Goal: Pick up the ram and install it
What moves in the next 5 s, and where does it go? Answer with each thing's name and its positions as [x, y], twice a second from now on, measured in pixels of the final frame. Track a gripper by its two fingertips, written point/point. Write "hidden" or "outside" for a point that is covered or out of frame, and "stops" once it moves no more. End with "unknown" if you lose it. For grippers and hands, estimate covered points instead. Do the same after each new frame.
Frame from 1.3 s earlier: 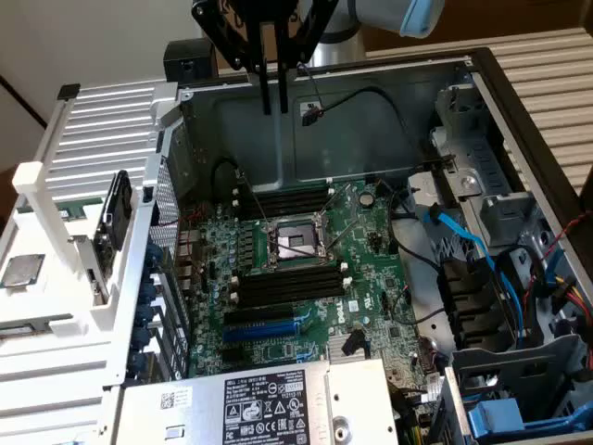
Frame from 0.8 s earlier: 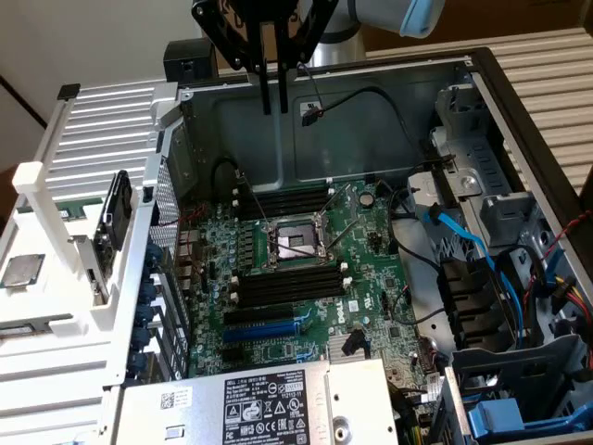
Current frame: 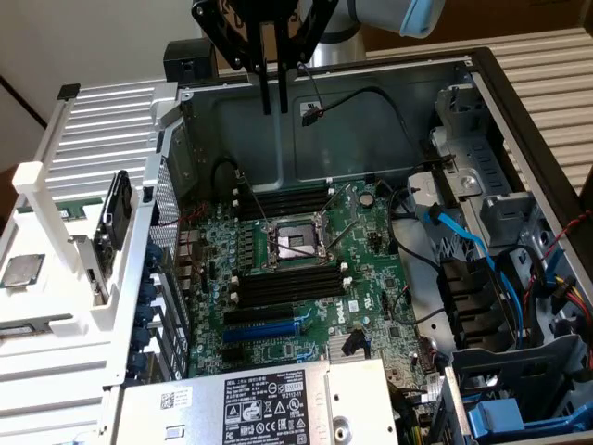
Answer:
black two-finger gripper: [268, 113]/[284, 112] [256, 114]/[273, 113] [245, 115]/[262, 113] [233, 116]/[250, 114] [222, 117]/[239, 115] [203, 119]/[219, 117] [182, 121]/[198, 119] [161, 124]/[178, 122] [140, 126]/[156, 124] [118, 129]/[135, 127] [97, 132]/[114, 130]

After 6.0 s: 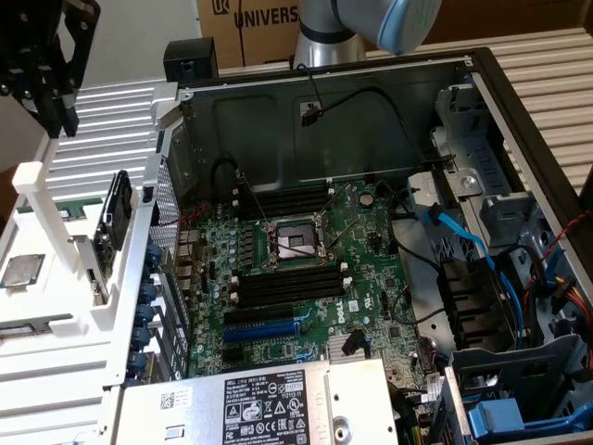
black two-finger gripper: [54, 137]/[71, 135] [31, 140]/[49, 138] [13, 142]/[31, 140] outside outside outside outside outside outside outside outside

